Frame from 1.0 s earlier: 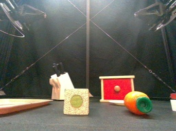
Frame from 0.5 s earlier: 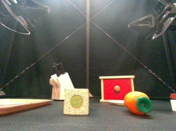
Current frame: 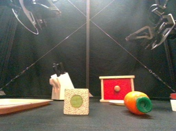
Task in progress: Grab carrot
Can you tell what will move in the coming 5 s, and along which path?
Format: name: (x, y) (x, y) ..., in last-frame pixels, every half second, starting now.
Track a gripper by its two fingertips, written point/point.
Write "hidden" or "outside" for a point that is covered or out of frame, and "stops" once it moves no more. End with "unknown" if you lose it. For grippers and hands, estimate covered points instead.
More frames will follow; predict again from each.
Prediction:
orange toy carrot: (138, 103) (138, 103) (138, 103) (138, 103) (138, 103) (138, 103) (137, 103) (132, 102) (126, 95) (120, 83) (117, 75)
left gripper: (59, 15)/(61, 13) (90, 28)/(92, 26) (111, 42)/(114, 40) (106, 58)/(109, 57) (108, 74)/(121, 69) (113, 88)/(140, 80) (116, 102)/(146, 94) (119, 109)/(145, 103) (118, 102)/(139, 97) (113, 88)/(133, 85) (111, 81)/(129, 78)
right gripper: (127, 40)/(126, 39) (131, 46)/(129, 44) (134, 50)/(132, 49) (137, 52)/(136, 50) (141, 55)/(139, 53) (143, 58)/(141, 56) (143, 59)/(141, 58) stops

